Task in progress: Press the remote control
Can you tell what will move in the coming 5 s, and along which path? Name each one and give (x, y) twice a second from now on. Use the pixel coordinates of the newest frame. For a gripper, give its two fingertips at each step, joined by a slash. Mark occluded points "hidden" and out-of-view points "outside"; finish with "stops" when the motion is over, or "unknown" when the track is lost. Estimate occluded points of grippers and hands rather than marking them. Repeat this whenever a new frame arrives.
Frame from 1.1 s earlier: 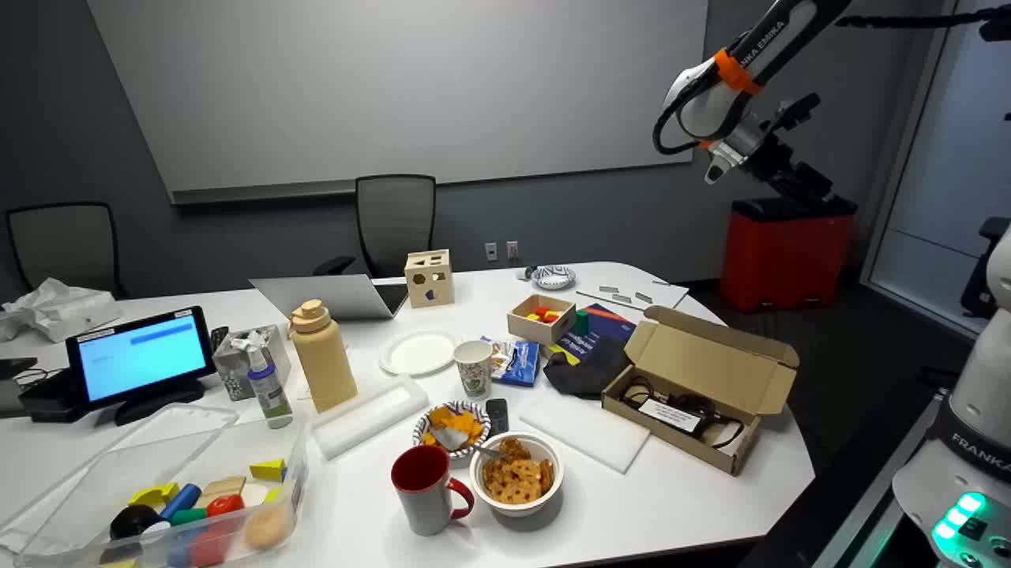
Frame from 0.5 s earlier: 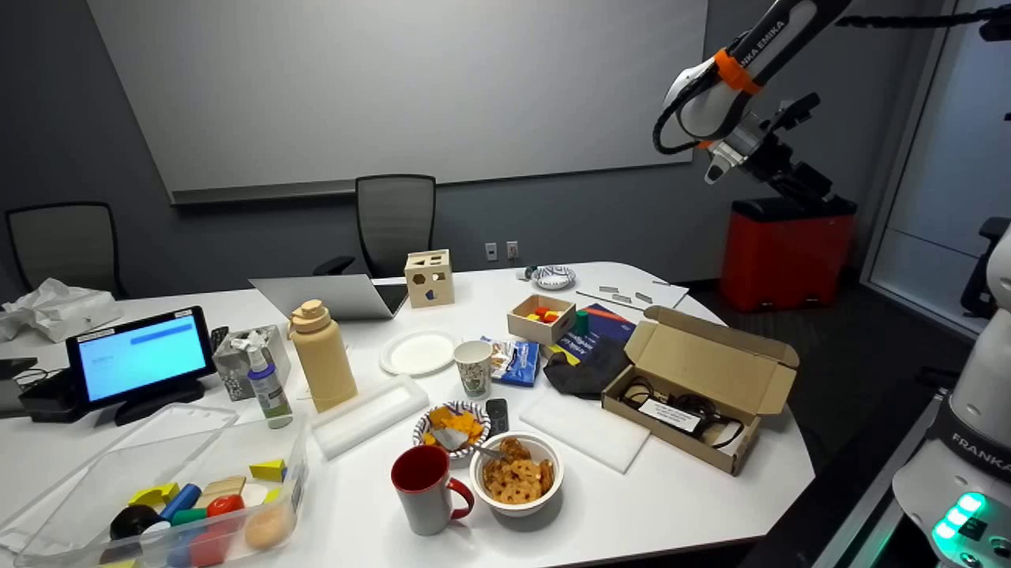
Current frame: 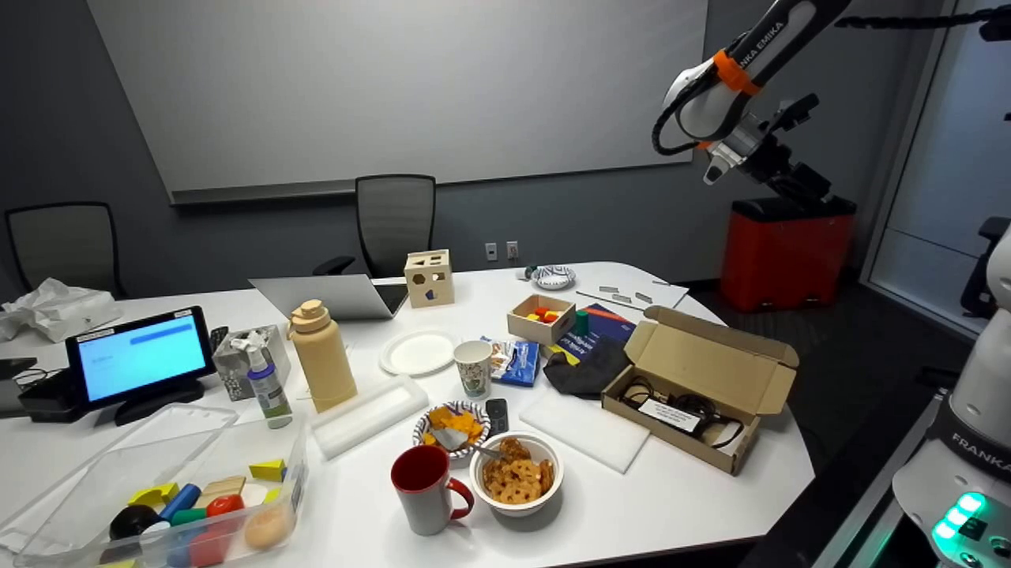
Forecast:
gripper: (819, 208)/(841, 208) (739, 226)/(763, 229) (647, 248)/(676, 250) (591, 279)/(626, 276) (563, 324)/(602, 311) (562, 333)/(601, 317) (540, 339)/(579, 325) (495, 357)/(536, 345) (473, 380)/(515, 371) (490, 391)/(524, 382) (516, 389)/(526, 386)

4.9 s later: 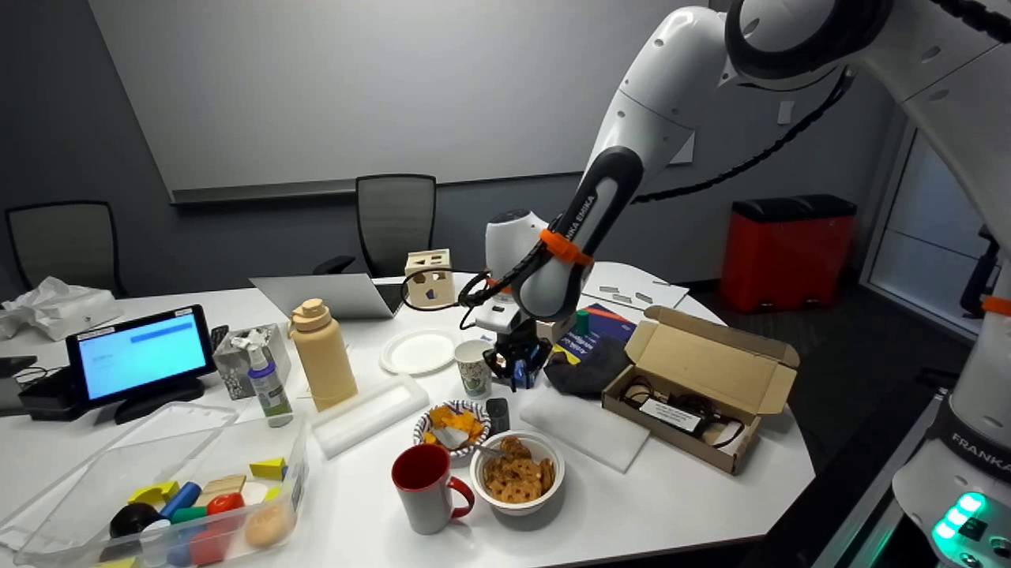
gripper: (513, 390)/(527, 386) (522, 389)/(522, 389) (515, 391)/(515, 391) (504, 396)/(504, 396) (499, 401)/(500, 401) (494, 401)/(494, 401) (495, 407)/(495, 407) (495, 407)/(496, 406) (490, 408)/(491, 408) (481, 404)/(482, 404) (492, 386)/(493, 386)

